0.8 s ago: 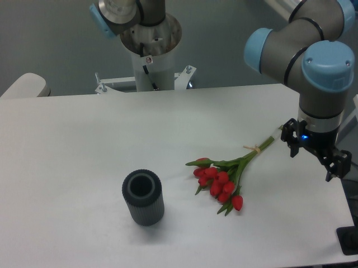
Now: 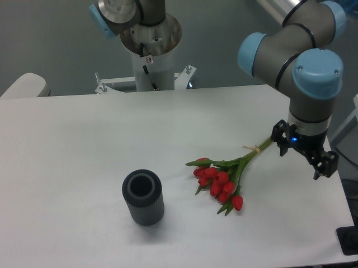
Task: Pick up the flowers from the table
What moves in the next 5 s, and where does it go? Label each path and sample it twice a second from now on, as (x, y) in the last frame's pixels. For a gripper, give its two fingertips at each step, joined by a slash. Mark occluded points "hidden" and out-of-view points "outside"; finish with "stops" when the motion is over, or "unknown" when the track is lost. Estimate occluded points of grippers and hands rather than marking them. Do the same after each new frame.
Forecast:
red tulip bouquet: (227, 175) (227, 175) (227, 175) (227, 175) (227, 175) (227, 175) (228, 175) (231, 179) (236, 191) (244, 199) (255, 201)
gripper: (315, 176)/(284, 154) (289, 166)/(260, 149) (273, 165)/(246, 148) (261, 167)/(236, 151) (256, 165)/(234, 148) (253, 167)/(231, 150) (244, 168)/(236, 162) (245, 169)/(241, 166) (254, 183)/(249, 179) (257, 198)/(250, 194) (265, 202)/(257, 198)

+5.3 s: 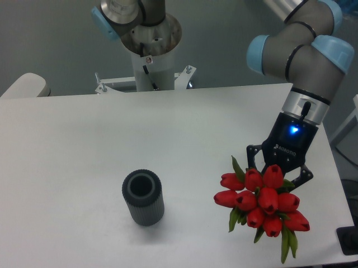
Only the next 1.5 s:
red tulip bouquet: (262, 202) (267, 201) (270, 199) (271, 198)

